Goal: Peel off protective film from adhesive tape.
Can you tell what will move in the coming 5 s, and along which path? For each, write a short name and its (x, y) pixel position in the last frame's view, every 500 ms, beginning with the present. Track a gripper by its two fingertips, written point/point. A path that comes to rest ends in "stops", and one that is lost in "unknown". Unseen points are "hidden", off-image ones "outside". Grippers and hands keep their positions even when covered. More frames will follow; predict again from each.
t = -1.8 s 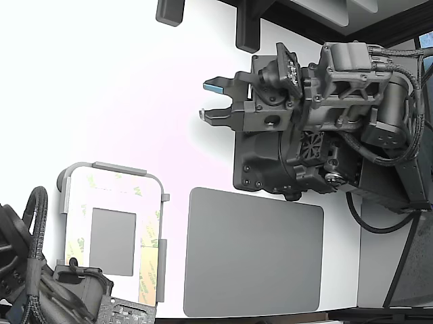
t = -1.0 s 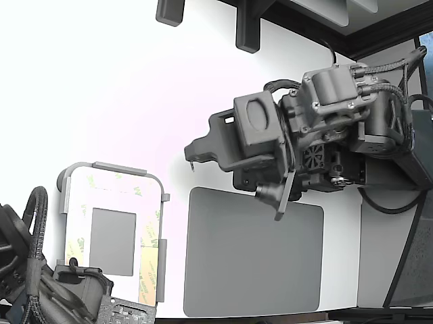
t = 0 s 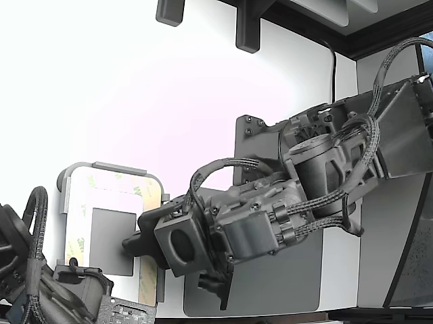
right gripper: (123, 245)/(132, 247) (124, 269)/(133, 270) (127, 271)/(135, 272) (128, 269)/(136, 270) (125, 284)/(133, 285) (123, 287)/(131, 288) (122, 290)/(130, 290) (122, 290)/(131, 290) stops

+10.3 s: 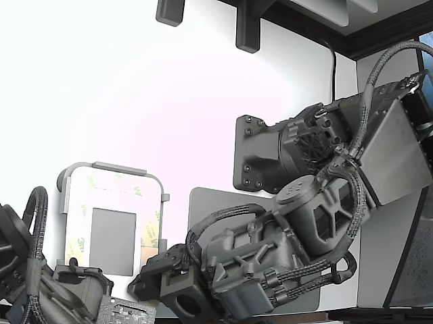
right gripper: (128, 290)/(135, 290) (128, 288)/(135, 288) (128, 287)/(135, 287) (128, 287)/(135, 287) (129, 288)/(136, 288) (129, 289)/(137, 289) (135, 285)/(141, 283) (148, 271)/(153, 264) (162, 257)/(164, 245) (201, 196)/(199, 208) (214, 113)/(210, 142)

